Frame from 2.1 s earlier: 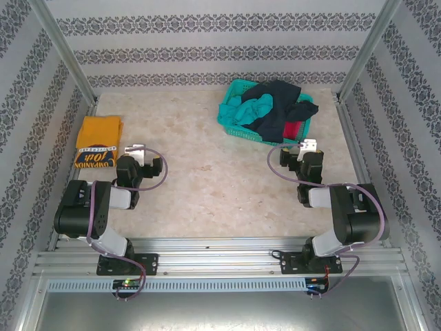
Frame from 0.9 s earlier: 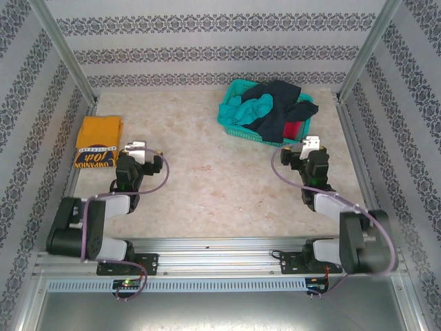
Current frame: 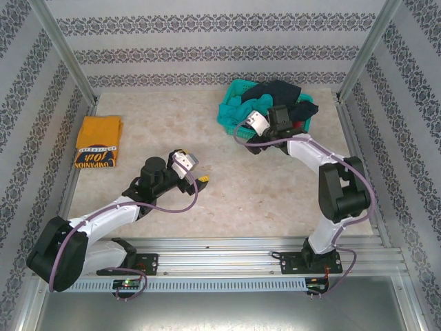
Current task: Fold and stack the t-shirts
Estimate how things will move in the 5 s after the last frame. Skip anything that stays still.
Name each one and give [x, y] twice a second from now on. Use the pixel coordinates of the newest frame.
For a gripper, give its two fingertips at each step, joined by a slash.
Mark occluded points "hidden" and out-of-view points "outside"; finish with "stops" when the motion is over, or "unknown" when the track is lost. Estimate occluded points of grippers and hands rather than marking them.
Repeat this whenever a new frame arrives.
teal t-shirt: [245, 110] [243, 111] [255, 100] [292, 99] [314, 98] [320, 95] [322, 95] [322, 96] [321, 96] [322, 93] [291, 93]
teal plastic basket: [266, 113] [266, 114] [283, 115] [315, 117] [333, 119] [338, 119] stops
dark navy t-shirt: [278, 109] [278, 109] [295, 110] [324, 115] [339, 119] stops
red garment: [291, 129] hidden hidden [324, 139] [329, 138] [337, 138] stops
robot's left gripper: [191, 156]/[207, 175] [192, 160]/[207, 180] [193, 164]/[208, 183] [206, 161]/[219, 181] [208, 160]/[221, 180] [210, 161]/[223, 181] [210, 160]/[223, 180] [218, 158]/[230, 179] [220, 161]/[232, 181] [221, 157]/[234, 178] [222, 154]/[235, 174]
robot's right gripper: [249, 142]/[264, 127] [252, 135]/[262, 125] [261, 130]/[263, 128] [288, 120]/[291, 119] [301, 117]/[305, 116] [306, 115]/[309, 114] [295, 115]/[317, 110] [307, 93]/[332, 91] [309, 96]/[327, 96] [321, 88]/[321, 88] [329, 37]/[329, 37]

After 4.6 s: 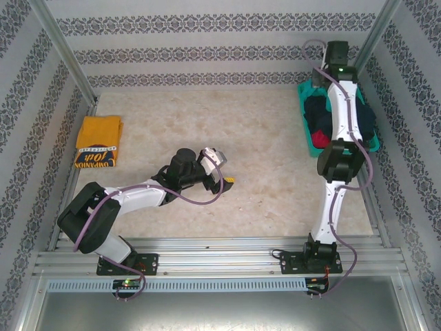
teal t-shirt: [322, 92] [283, 93] [245, 94] [213, 99] [209, 119] [206, 140] [203, 156] [201, 157] [200, 157] [201, 152] [247, 140]
robot's left gripper: [222, 157]/[234, 178] [221, 153]/[235, 173] [217, 151]/[233, 169] [208, 153]/[226, 169] [207, 153]/[226, 167] [192, 152]/[215, 156] [163, 162]/[188, 160] [115, 195]/[134, 178] [121, 203]/[140, 186] [123, 201]/[143, 184] [141, 193]/[163, 181]
robot's right gripper: [324, 79]/[324, 79] [320, 34]/[321, 34] [260, 42]/[261, 42] [225, 55]/[236, 50] [269, 101]/[288, 104] [283, 120]/[302, 124] [251, 124]/[271, 124] [190, 170]/[206, 159] [183, 178]/[184, 177] [216, 116]/[216, 116] [279, 84]/[279, 84]

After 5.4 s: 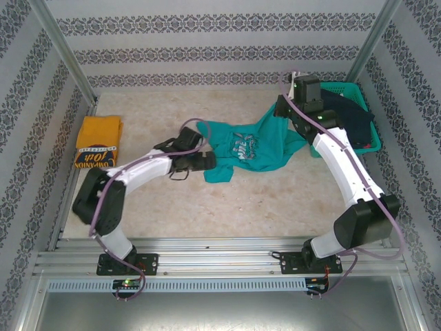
teal t-shirt: [253, 144] [254, 144] [254, 144] [252, 147] [252, 148] [252, 148] [250, 142] [238, 113] [232, 97] [234, 117] [227, 117]
robot's left gripper: [189, 165]/[211, 163] [220, 164]/[223, 164] [217, 161]/[218, 161] [202, 152]/[223, 154] [212, 138]/[226, 141] [215, 138]/[225, 140] [217, 141]/[217, 141] [172, 92]/[173, 92] [145, 47]/[145, 47] [134, 82]/[134, 82] [148, 71]/[149, 71]
robot's right gripper: [283, 100]/[283, 100] [295, 104]/[296, 104] [295, 104]/[295, 104] [293, 108]/[293, 108] [292, 109]/[292, 109] [295, 108]/[295, 108] [296, 108]/[296, 108] [308, 65]/[308, 65] [318, 36]/[318, 36] [323, 63]/[323, 63] [297, 63]/[297, 63]

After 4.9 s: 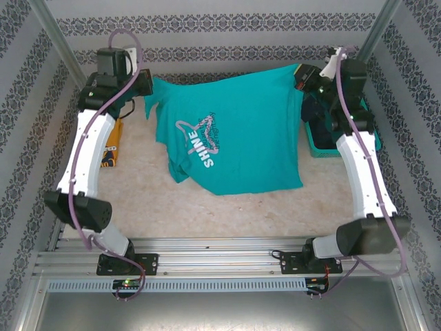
teal t-shirt: [229, 131] [219, 62] [203, 107] [203, 135] [203, 158] [203, 158] [201, 160] [199, 161] [199, 161] [198, 160] [194, 158]
robot's left gripper: [147, 78]/[147, 78] [128, 18]/[129, 18] [130, 108]/[130, 108] [146, 187]/[155, 183] [138, 184]/[158, 172] [149, 185]/[158, 178] [142, 213]/[151, 202] [140, 184]/[155, 169] [151, 138]/[156, 134] [148, 135]/[155, 130] [147, 122]/[164, 111]
robot's right gripper: [300, 68]/[300, 68] [304, 0]/[304, 0] [282, 99]/[282, 99] [265, 177]/[276, 181] [259, 158]/[273, 162] [237, 140]/[248, 143] [241, 123]/[250, 128] [244, 120]/[253, 126] [237, 138]/[248, 140] [240, 157]/[250, 159] [246, 167]/[257, 170]

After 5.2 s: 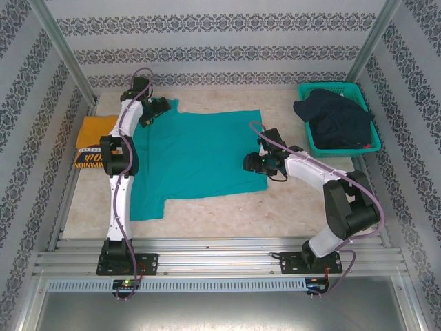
teal t-shirt: [192, 157] [192, 157] [192, 158] [192, 160] [193, 162] [199, 160] [210, 157] stops
robot's left gripper: [149, 121]/[166, 110] [137, 128]/[150, 119] [136, 175]/[140, 170] [134, 194]/[136, 189] [135, 198]/[138, 192] [136, 187]/[140, 180] [125, 183]/[140, 162] [144, 200]/[159, 179] [153, 206]/[164, 186] stops
robot's right gripper: [247, 166]/[259, 168] [242, 152]/[253, 155] [240, 147]/[251, 150] [239, 138]/[250, 142] [231, 127]/[240, 131] [247, 126]/[255, 132] [256, 128]/[276, 136] [271, 146]/[291, 155] [280, 172]/[289, 181] [281, 173]/[286, 178] [285, 180]/[285, 180]

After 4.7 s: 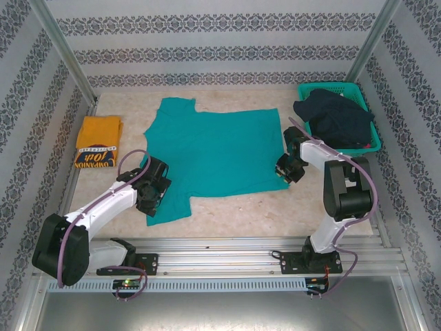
teal t-shirt: [210, 157] [210, 157] [210, 157] [210, 157] [210, 157] [210, 157] [210, 157] [212, 158] [215, 162] [218, 164] [218, 165]
robot's right gripper: [281, 176]/[285, 179] [286, 178]/[286, 178] [284, 172]/[287, 175] [282, 182]/[283, 182] [283, 185]/[288, 189] [282, 176]/[287, 181] [284, 182]/[288, 185] [287, 185]/[287, 185] [291, 199]/[291, 200] [290, 203]/[291, 204] [290, 208]/[291, 208]

